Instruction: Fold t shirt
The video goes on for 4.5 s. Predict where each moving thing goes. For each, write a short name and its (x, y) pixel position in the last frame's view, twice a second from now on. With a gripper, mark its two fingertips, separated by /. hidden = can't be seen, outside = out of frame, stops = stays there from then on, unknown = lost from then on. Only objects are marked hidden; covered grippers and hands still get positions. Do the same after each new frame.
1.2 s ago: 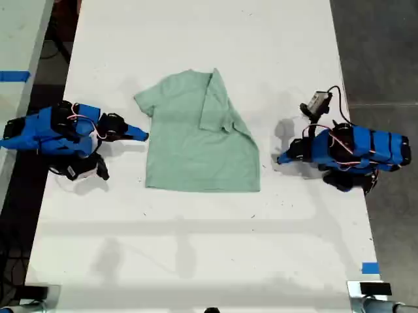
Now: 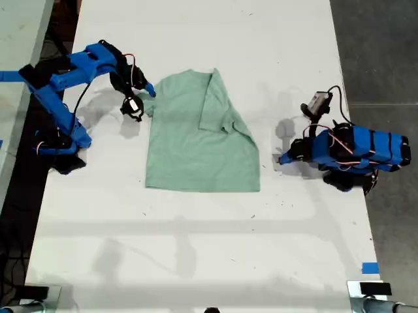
robot's left gripper: (142, 92)/(154, 90) (161, 91)/(161, 91) (193, 117)/(205, 117) (152, 140)/(152, 139) (147, 147)/(147, 147) stops

